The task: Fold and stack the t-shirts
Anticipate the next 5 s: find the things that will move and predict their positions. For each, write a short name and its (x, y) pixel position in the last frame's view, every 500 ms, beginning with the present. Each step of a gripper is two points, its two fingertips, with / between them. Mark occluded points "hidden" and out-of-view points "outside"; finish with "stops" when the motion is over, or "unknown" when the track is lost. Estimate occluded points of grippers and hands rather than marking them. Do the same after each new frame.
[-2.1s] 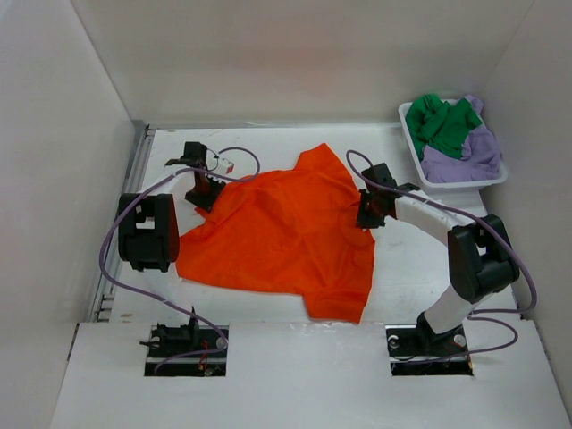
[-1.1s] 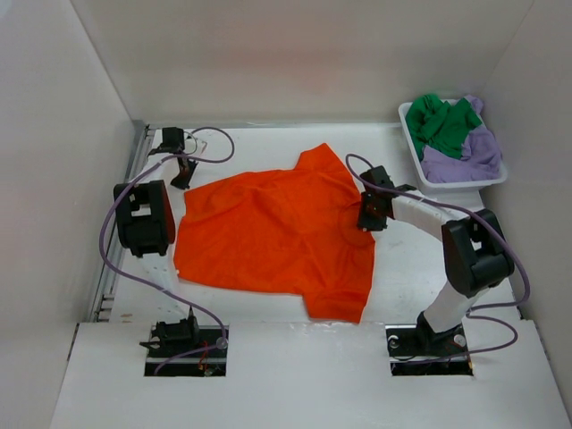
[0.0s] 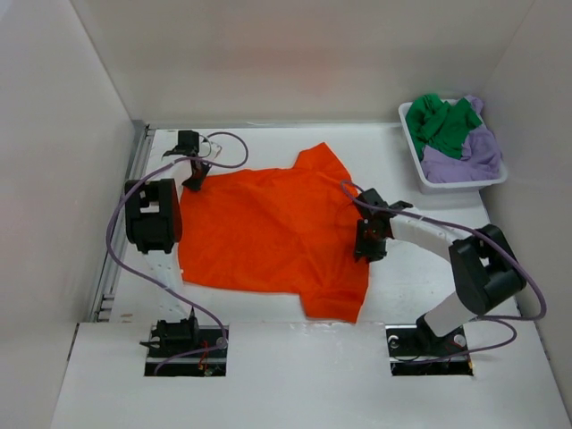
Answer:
orange t-shirt: (278, 231) (276, 208) (275, 207) (273, 205) (272, 202) (272, 192) (274, 188) stops
robot's left gripper: (191, 188)/(194, 190) (179, 160)/(186, 163) (135, 169)/(158, 174) (161, 226)/(178, 225) (170, 249)/(182, 248) (172, 218)/(174, 218) (173, 203)/(187, 204) (180, 218)/(191, 218) (172, 205)/(186, 206) (180, 221)/(191, 223) (187, 217)/(189, 217)
robot's right gripper: (357, 259)/(366, 261) (355, 228)/(355, 228) (356, 221)/(372, 225) (339, 266)/(355, 269) (331, 267)/(338, 269) (345, 244)/(345, 244) (346, 222)/(346, 223) (345, 221)/(345, 221) (345, 223)/(346, 224) stops

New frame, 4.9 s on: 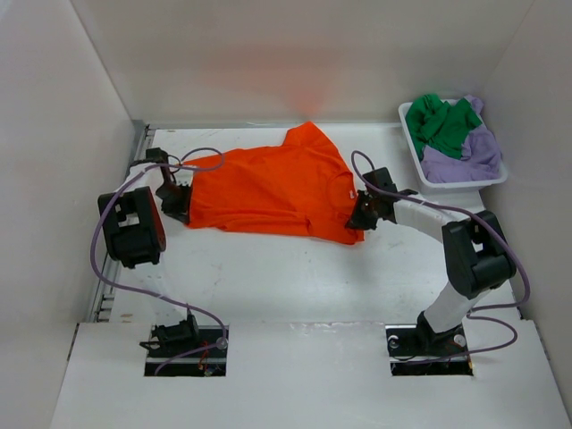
robot's left gripper: (188, 222)/(190, 222) (192, 179)/(195, 179) (197, 171)/(209, 171) (177, 173)/(190, 171) (192, 182)/(200, 186) (196, 171)/(206, 175) (192, 160)/(204, 163) (192, 175)/(201, 176) (204, 179)/(214, 180) (204, 175)/(212, 176) (207, 186)/(209, 186)
robot's right gripper: (347, 226)/(347, 226) (347, 227)/(347, 227) (346, 229)/(346, 229) (344, 230)/(345, 230) (340, 232)/(341, 232) (340, 232)/(341, 232) (341, 233)/(341, 233) (339, 233)/(340, 233) (339, 233)/(340, 233) (339, 233)/(340, 233) (342, 240)/(349, 243)

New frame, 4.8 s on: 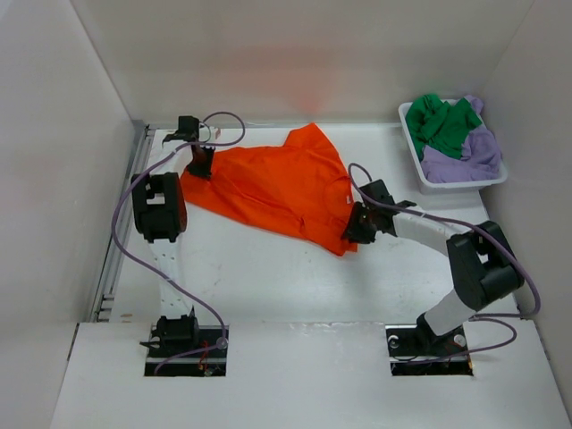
orange t-shirt: (275, 189) (272, 194) (272, 195) (273, 194) (277, 196) (281, 198) (280, 208) (279, 208) (276, 207) stops
robot's left gripper: (208, 179)/(210, 179) (203, 198)/(205, 198) (202, 202)/(204, 202) (198, 196)/(200, 196) (159, 109)/(162, 109) (178, 226)/(183, 227) (165, 240)/(178, 242) (186, 237)/(192, 250) (190, 244)/(192, 264) (188, 260)/(188, 278) (177, 264)/(177, 276)
robot's right gripper: (342, 237)/(348, 240) (341, 255)/(348, 259) (336, 252)/(345, 258) (342, 244)/(342, 244) (370, 114)/(370, 114) (359, 262)/(359, 262) (354, 256)/(354, 256) (354, 255)/(354, 255) (358, 250)/(358, 250) (361, 251)/(361, 251) (363, 249)/(363, 249)

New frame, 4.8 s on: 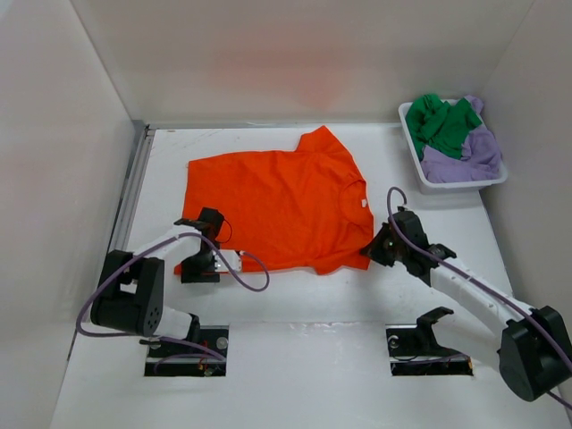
orange t-shirt: (276, 206) (280, 199) (284, 191) (285, 187) (284, 186) (284, 186) (283, 185) (277, 206) (275, 233) stops
robot's left gripper: (186, 261)/(185, 281) (178, 262)/(178, 264) (183, 219)/(184, 222) (187, 217)/(187, 219) (176, 205)/(184, 217) (187, 212)/(192, 231) (187, 217)/(189, 223) (177, 240)/(178, 243) (172, 276)/(175, 284) (138, 183)/(157, 195) (158, 195)/(176, 196)
robot's right gripper: (361, 251)/(361, 251) (363, 249)/(363, 249) (361, 203)/(361, 203) (356, 185)/(356, 185) (352, 177)/(357, 179) (362, 204)/(376, 210) (363, 222)/(364, 223) (360, 241)/(360, 241) (366, 271)/(368, 272) (354, 189)/(363, 192) (318, 150)/(331, 153)

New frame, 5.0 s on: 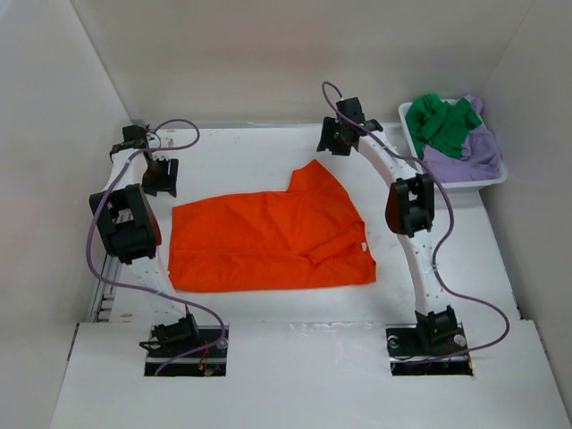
orange t-shirt: (275, 235) (275, 235) (275, 235) (275, 235) (275, 235) (274, 234) (272, 236) (274, 247) (276, 257) stops
robot's left gripper: (158, 195)/(176, 196) (157, 203)/(175, 202) (162, 207)/(179, 205) (162, 205)/(180, 203) (182, 221)/(194, 237) (192, 257)/(196, 277) (188, 262)/(189, 273) (188, 270)/(188, 273) (190, 285)/(192, 295) (180, 211)/(195, 229) (149, 199)/(173, 202)
robot's right gripper: (318, 150)/(331, 153) (300, 162)/(308, 161) (313, 163)/(327, 161) (321, 183)/(336, 182) (355, 237)/(373, 244) (355, 258)/(371, 270) (358, 268)/(374, 282) (353, 285)/(353, 285) (366, 310)/(371, 313) (346, 195)/(361, 200) (326, 181)/(343, 181)

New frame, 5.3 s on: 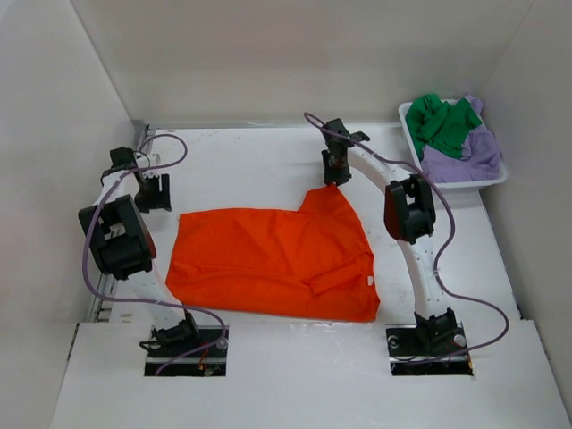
orange t-shirt: (276, 258) (277, 260) (277, 260) (276, 263) (271, 267) (272, 267) (272, 268) (271, 269) stops
robot's left gripper: (150, 211)/(171, 209) (168, 206)/(187, 205) (182, 212)/(190, 212) (186, 216)/(188, 216) (179, 228)/(188, 231) (175, 212)/(191, 212) (186, 224)/(189, 224) (179, 218)/(181, 219) (179, 254)/(188, 260) (173, 242)/(188, 248) (186, 249)/(189, 250)
robot's right gripper: (329, 186)/(335, 186) (329, 194)/(329, 194) (325, 186)/(325, 186) (331, 202)/(331, 202) (337, 237)/(337, 237) (329, 236)/(329, 236) (328, 233)/(328, 233) (342, 252)/(342, 252) (345, 269)/(345, 269) stops

